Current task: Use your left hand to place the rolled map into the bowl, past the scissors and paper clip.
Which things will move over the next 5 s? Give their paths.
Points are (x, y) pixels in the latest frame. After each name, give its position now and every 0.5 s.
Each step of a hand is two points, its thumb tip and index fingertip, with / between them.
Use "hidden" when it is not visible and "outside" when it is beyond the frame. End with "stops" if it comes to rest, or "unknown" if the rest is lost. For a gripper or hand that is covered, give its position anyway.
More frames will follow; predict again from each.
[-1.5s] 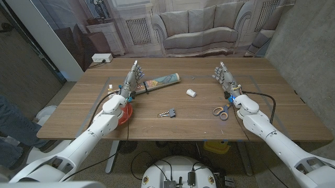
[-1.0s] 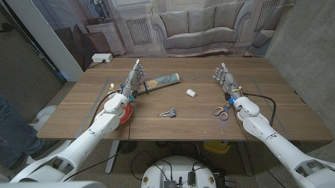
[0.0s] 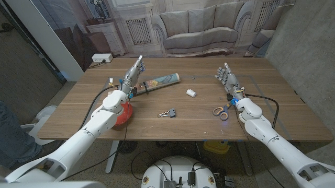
left robot hand: (141, 56)/(143, 63) (141, 55)/(140, 60) (140, 54)/(137, 57) (140, 53)/(135, 55) (140, 53)/(134, 54) (143, 55)/(135, 53) (145, 57)/(135, 53) (146, 59)/(134, 53) (148, 61)/(134, 53) stops
right robot hand: (226, 63)/(219, 68) (227, 63)/(220, 68) (228, 62)/(221, 67) (230, 62)/(222, 67) (231, 62)/(223, 67) (231, 62)/(224, 67) (232, 62)/(224, 67) (233, 63)/(225, 68) stops

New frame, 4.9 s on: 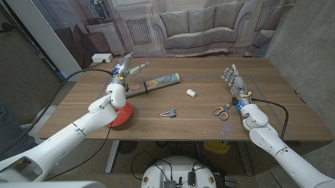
left robot hand: (149, 63)/(133, 52) (150, 64)/(134, 53) (151, 65)/(135, 54) (152, 66)/(136, 55) (154, 69)/(138, 57) (155, 72)/(140, 59) (156, 75)/(141, 62) (156, 78)/(142, 65) (157, 80)/(142, 67) (157, 82)/(143, 69) (158, 83)/(144, 71)

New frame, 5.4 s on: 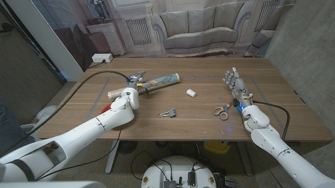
left robot hand: (159, 85)/(145, 72) (160, 86)/(146, 74) (160, 87)/(146, 76) (161, 88)/(147, 77) (161, 90)/(147, 79) (159, 92)/(147, 80) (157, 92)/(147, 80) (155, 92)/(147, 80) (153, 91)/(146, 80) (151, 91)/(146, 80) (150, 91)/(145, 80)

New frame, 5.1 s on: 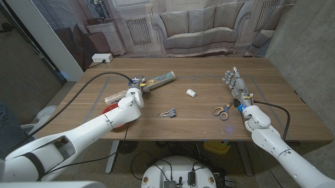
rolled map: (140, 88) (139, 86) (137, 83) (135, 83) (132, 83) (130, 84) (128, 86) (126, 88) (124, 89) (121, 91) (118, 93)
left robot hand: (150, 91)/(145, 79) (148, 88)/(144, 77) (147, 86)/(142, 75) (144, 86)/(140, 74) (142, 86)/(138, 74) (140, 87)/(136, 75) (138, 89)/(134, 77) (137, 90)/(133, 78) (136, 92)/(131, 79) (134, 94)/(129, 81) (131, 95)/(126, 82)
right robot hand: (234, 67)/(227, 72) (234, 67)/(227, 72) (234, 67)/(228, 72) (236, 67)/(228, 71) (237, 66)/(229, 71) (237, 67)/(230, 71) (238, 67)/(231, 72) (240, 67)/(232, 71) stops

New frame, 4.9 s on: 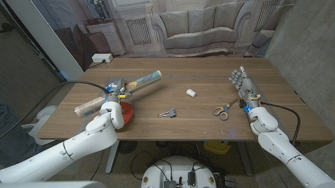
rolled map: (118, 93) (116, 96) (114, 99) (111, 103) (107, 107) (105, 110) (104, 112) (103, 114) (104, 114) stops
left robot hand: (131, 95)/(126, 82) (129, 97)/(124, 84) (128, 100)/(123, 87) (125, 104)/(120, 90) (122, 107)/(117, 94) (120, 110)/(116, 96) stops

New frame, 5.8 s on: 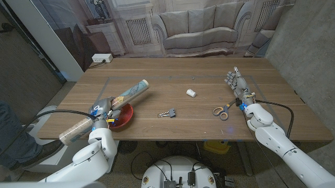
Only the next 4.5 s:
left robot hand: (120, 112)/(115, 98) (122, 110)/(115, 98) (125, 108)/(115, 97) (126, 106)/(115, 96) (128, 104)/(114, 95) (129, 101)/(114, 93) (128, 99)/(113, 91) (128, 97)/(112, 89) (128, 93)/(111, 84) (127, 89)/(111, 80)

